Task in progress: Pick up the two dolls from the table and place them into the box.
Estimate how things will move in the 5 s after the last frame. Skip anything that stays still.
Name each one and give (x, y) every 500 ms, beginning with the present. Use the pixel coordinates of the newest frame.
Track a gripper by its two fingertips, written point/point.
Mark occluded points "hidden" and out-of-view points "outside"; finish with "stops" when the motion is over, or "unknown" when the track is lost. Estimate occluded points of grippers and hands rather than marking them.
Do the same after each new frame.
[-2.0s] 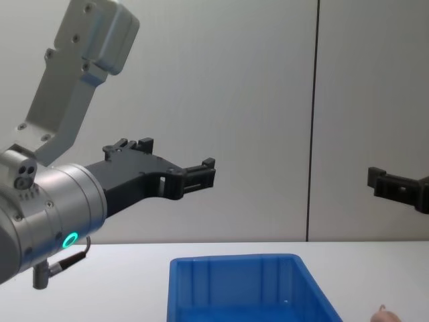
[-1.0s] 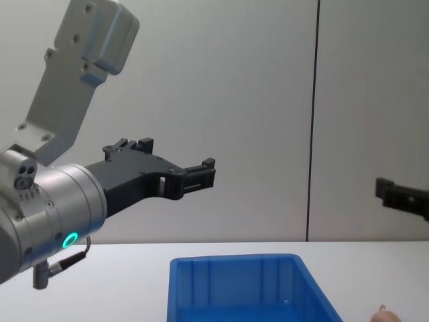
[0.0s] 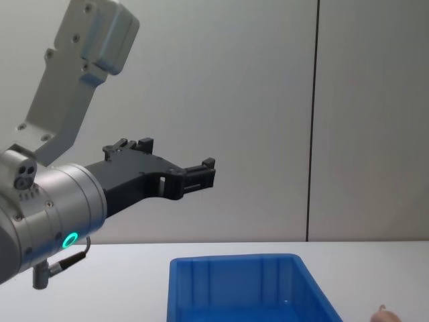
brown toy lion: hidden hidden hidden hidden (417, 247) (356, 275) (295, 304) (258, 321) (256, 321) stops
right gripper: outside outside outside outside (420, 267)/(428, 255) (356, 266)/(374, 253) (293, 266)/(319, 252) (271, 271)/(304, 256) (308, 284)/(349, 269) (346, 297)/(394, 282) outside

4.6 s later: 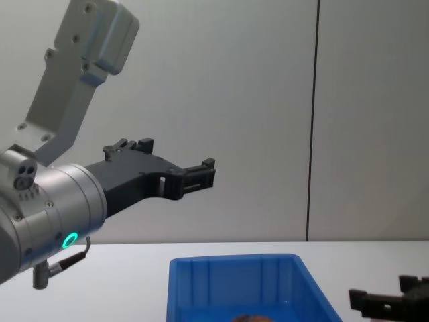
pink toy pig: (387, 319) (386, 318) (384, 318) (382, 310) (373, 271) (313, 226) hidden hidden hidden hidden hidden
left gripper: (147, 146)/(210, 167) (147, 146)/(210, 167) (147, 146)/(210, 167) (147, 146)/(210, 167) (147, 146)/(210, 167) (147, 146)/(210, 167) (147, 146)/(210, 167) (145, 148)/(207, 170) (142, 152)/(204, 174) (104, 194)/(168, 217) (56, 246)/(124, 269)
right gripper: (354, 299)/(404, 284) outside outside outside (371, 292)/(398, 280) (310, 247)/(337, 235) (275, 253)/(315, 234) (301, 258)/(344, 237) (343, 263)/(387, 242) (356, 265)/(400, 243) (362, 266)/(406, 244)

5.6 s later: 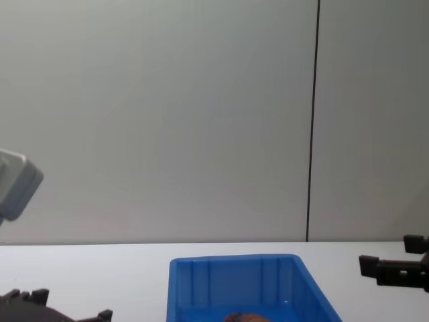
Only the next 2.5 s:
blue toy figure: hidden hidden hidden (92, 309) (126, 288) (183, 255)
left gripper: (42, 296)/(107, 319) (50, 321)/(111, 321) outside (75, 310)/(111, 320) (110, 285)/(147, 297) (168, 242)/(208, 259)

